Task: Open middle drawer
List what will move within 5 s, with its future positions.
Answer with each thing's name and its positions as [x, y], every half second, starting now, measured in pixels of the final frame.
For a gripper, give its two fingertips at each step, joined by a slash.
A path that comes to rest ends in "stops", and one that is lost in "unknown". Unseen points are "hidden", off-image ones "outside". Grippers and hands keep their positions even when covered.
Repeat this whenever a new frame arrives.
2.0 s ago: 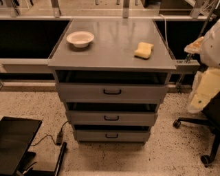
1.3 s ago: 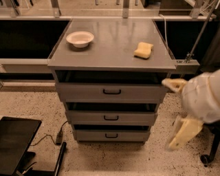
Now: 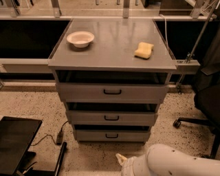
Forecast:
robot gripper: [117, 154]/[120, 175] [117, 154]/[119, 175] [118, 145]/[120, 172] [120, 132]/[121, 165] [121, 119]/[123, 158] [120, 118]/[122, 158] [123, 120]/[122, 156] [124, 122]/[121, 156] [124, 121]/[120, 153] [125, 117]/[118, 148] [126, 114]/[117, 144]

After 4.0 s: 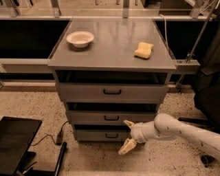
robot gripper: [124, 121]/[120, 153] [125, 117]/[118, 148] [126, 114]/[117, 144] [127, 112]/[115, 140] [130, 110]/[115, 136] [126, 109]/[114, 137] [124, 108]/[114, 136] [123, 108]/[113, 136] [122, 108]/[113, 136] [121, 108]/[112, 137] [120, 108]/[111, 136]

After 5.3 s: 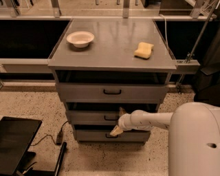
gray drawer with black handle: [112, 114] [112, 114] [112, 115] [112, 115] [112, 116] [112, 116] [112, 117] [111, 119] [111, 120] [112, 120] [112, 122]
robot gripper: [120, 108]/[111, 134] [119, 108]/[112, 126] [119, 109]/[113, 124] [119, 110]/[114, 124] [120, 110]/[114, 125] [120, 111]/[114, 126] [119, 112]/[114, 127] [119, 115]/[113, 129] [119, 117]/[113, 130] [120, 119]/[114, 131] [119, 123]/[115, 132]

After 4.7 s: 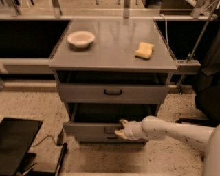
robot gripper: [120, 121]/[115, 132] [118, 125]/[115, 132] [117, 127]/[115, 133] [117, 129]/[115, 135] [118, 132]/[116, 138] [117, 133]/[116, 137] [118, 140]/[118, 143] [120, 147]/[119, 150] [121, 144]/[118, 153] [126, 136]/[117, 162] [129, 132]/[117, 168]

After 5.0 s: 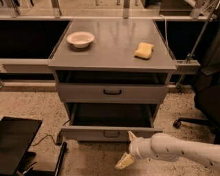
robot gripper: [129, 132]/[117, 168] [131, 121]/[118, 157] [131, 116]/[117, 152] [131, 115]/[117, 150] [134, 117]/[119, 150] [137, 119]/[121, 149] [139, 121]/[122, 150] [139, 123]/[122, 148] [137, 123]/[125, 141] [136, 124]/[128, 135] [135, 124]/[129, 134]

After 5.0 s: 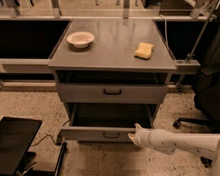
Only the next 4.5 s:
gray drawer with black handle: [111, 123] [111, 123] [111, 124] [111, 124] [111, 125] [111, 126] [111, 128] stops
robot gripper: [135, 124]/[129, 134] [135, 125]/[129, 135] [134, 126]/[129, 135] [134, 127]/[129, 136] [134, 129]/[129, 138] [133, 131]/[129, 139] [133, 135]/[131, 141] [133, 140]/[132, 143] stops

